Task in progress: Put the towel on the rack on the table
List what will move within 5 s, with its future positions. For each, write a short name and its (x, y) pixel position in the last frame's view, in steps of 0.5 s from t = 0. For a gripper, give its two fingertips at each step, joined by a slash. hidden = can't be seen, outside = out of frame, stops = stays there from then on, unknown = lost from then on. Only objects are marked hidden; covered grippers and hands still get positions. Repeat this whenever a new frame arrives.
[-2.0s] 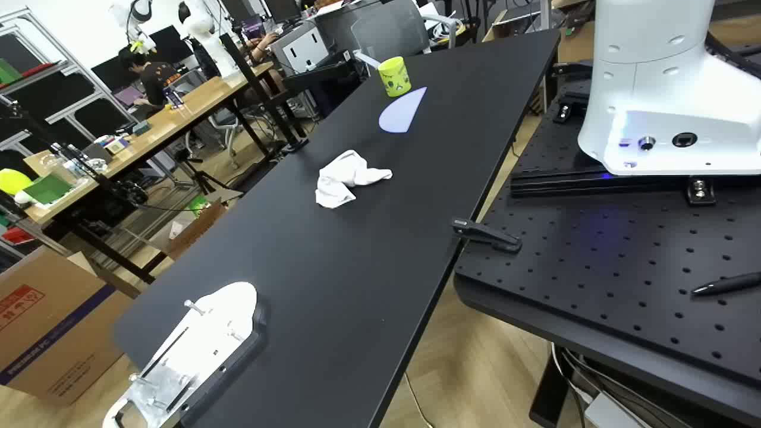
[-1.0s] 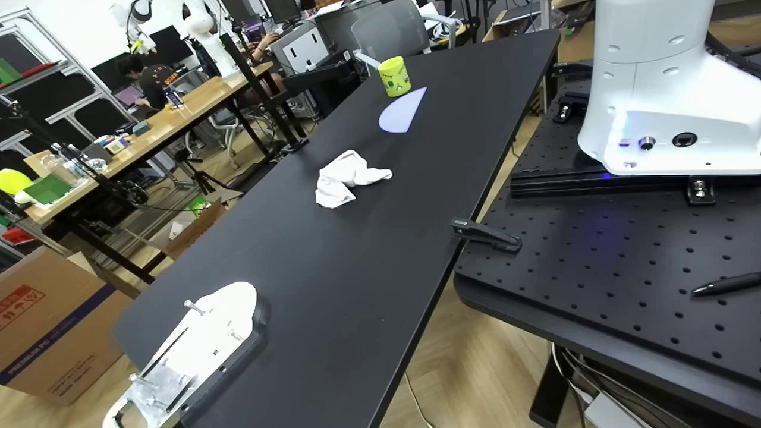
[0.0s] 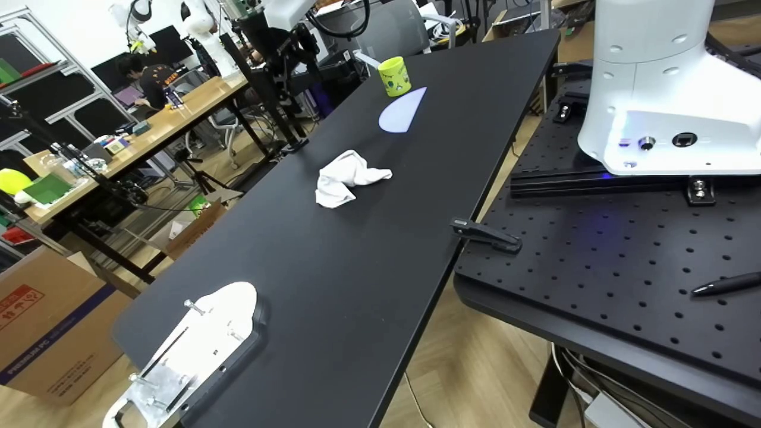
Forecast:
white towel: (347, 177) (347, 177) (347, 177) (347, 177) (347, 177) (347, 178) (347, 180) (324, 165) (305, 114) (302, 55) (322, 27)
black robot gripper: (293, 99)/(319, 70) (301, 121)/(328, 89) (312, 157)/(335, 125) (316, 168)/(338, 140) (320, 179)/(341, 155) (324, 184)/(340, 167) (329, 177)/(334, 174) (304, 142)/(309, 139) (283, 80)/(288, 77) outside outside

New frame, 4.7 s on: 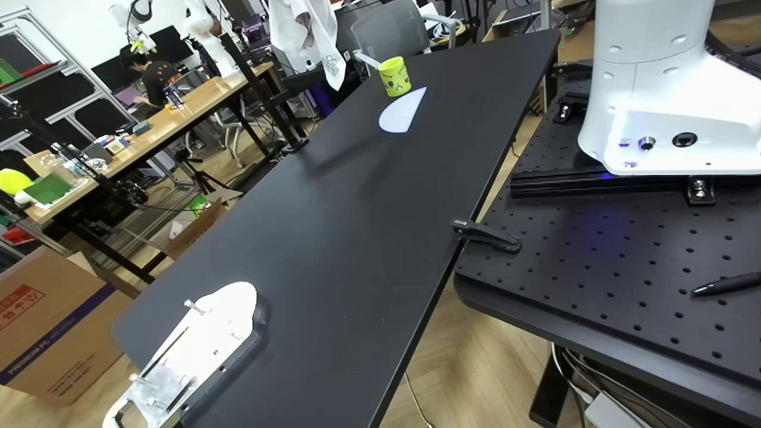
white towel: (304, 31) (337, 24) (336, 36) (333, 50) (329, 60) (326, 64) (329, 67) (332, 70) (332, 67) (333, 69) (345, 92)
black robot gripper: outside outside outside outside (295, 49)/(301, 45) (296, 48)/(302, 44) (306, 47)/(314, 43) (312, 52)/(323, 47) (316, 47)/(323, 43) (310, 51)/(330, 40) (302, 59)/(328, 44)

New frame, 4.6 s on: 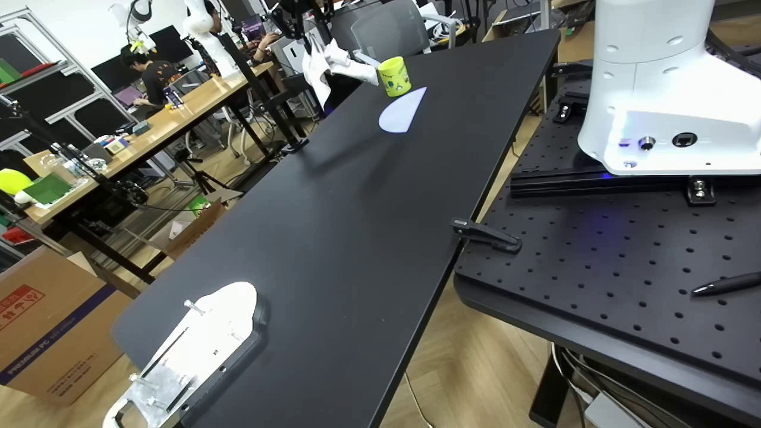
white towel: (333, 69) (348, 97) (362, 126) (376, 152) stops
black robot gripper: (309, 52)/(332, 39) (301, 61)/(327, 45) (292, 69)/(322, 51) (285, 82)/(319, 60) (300, 128)/(331, 100) (329, 156)/(361, 128) (344, 155)/(376, 127) (358, 151)/(390, 124) (365, 150)/(397, 127) (372, 150)/(404, 131) (378, 144)/(398, 132)

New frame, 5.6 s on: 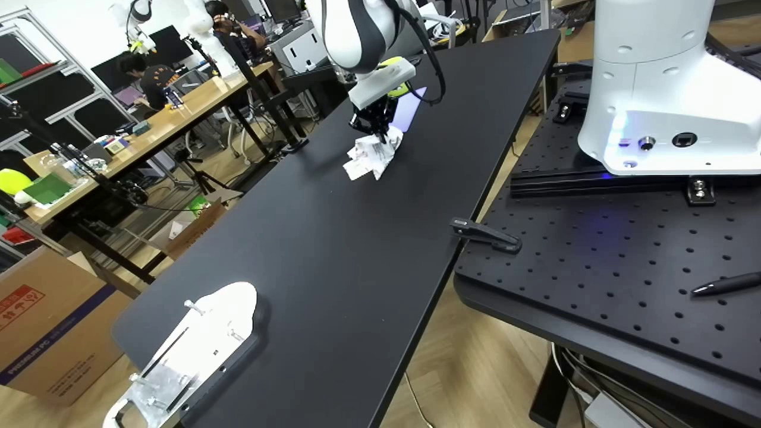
white towel: (373, 152) (358, 140) (342, 128) (328, 87) (314, 43) (306, 14) (310, 13) (316, 24) (320, 43) (326, 59) (334, 69)
black robot gripper: (383, 141)/(388, 138) (356, 119)/(360, 115) (328, 96)/(333, 92) outside outside outside outside outside (297, 18)/(302, 14) (299, 37)/(304, 33) (314, 53)/(320, 49)

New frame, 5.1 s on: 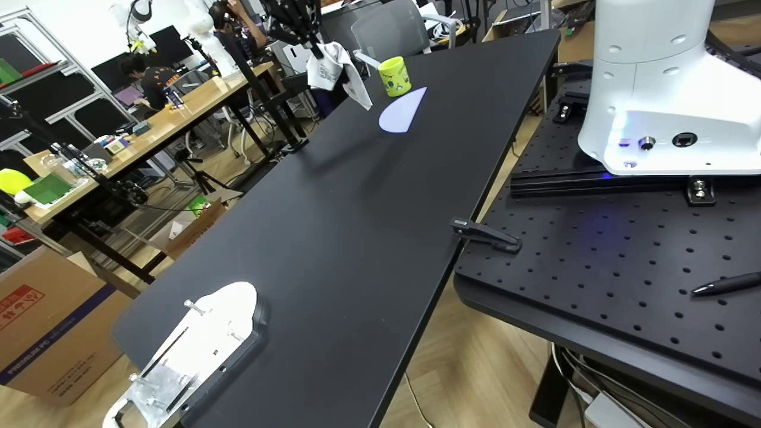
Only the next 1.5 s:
black robot gripper: (319, 57)/(325, 52) (327, 62)/(332, 56) (314, 55)/(327, 44) (292, 43)/(316, 24)

